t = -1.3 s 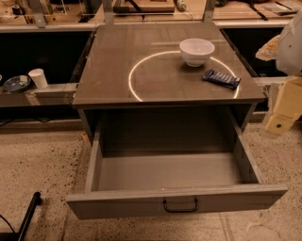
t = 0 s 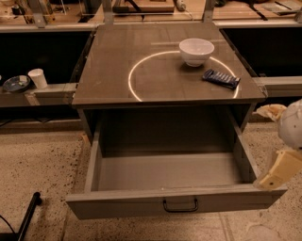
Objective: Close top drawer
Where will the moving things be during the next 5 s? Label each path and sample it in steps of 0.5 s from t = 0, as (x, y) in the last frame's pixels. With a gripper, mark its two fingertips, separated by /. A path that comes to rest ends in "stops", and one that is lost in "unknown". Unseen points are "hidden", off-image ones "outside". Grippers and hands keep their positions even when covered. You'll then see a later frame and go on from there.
gray drawer with black handle: (173, 163) (173, 163) (173, 163) (173, 163) (173, 163) (173, 163) (173, 163) (172, 159) (171, 153) (170, 147) (169, 141)
robot gripper with tan fingers: (257, 111)/(255, 185) (242, 140)/(242, 187) (235, 160)/(235, 171) (234, 174)/(235, 182) (229, 197)/(230, 202) (225, 210)/(227, 216) (222, 211)/(223, 217) (219, 201)/(219, 206) (215, 193)/(216, 197) (207, 182)/(208, 186) (199, 174)/(200, 178)

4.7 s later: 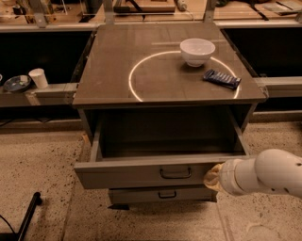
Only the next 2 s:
gray drawer with black handle: (170, 145) (169, 139) (168, 134) (168, 130) (168, 130)
robot gripper with tan fingers: (204, 178)/(205, 183) (197, 172)/(198, 176) (190, 166)/(190, 170) (185, 161)/(185, 166) (185, 161)/(185, 166)

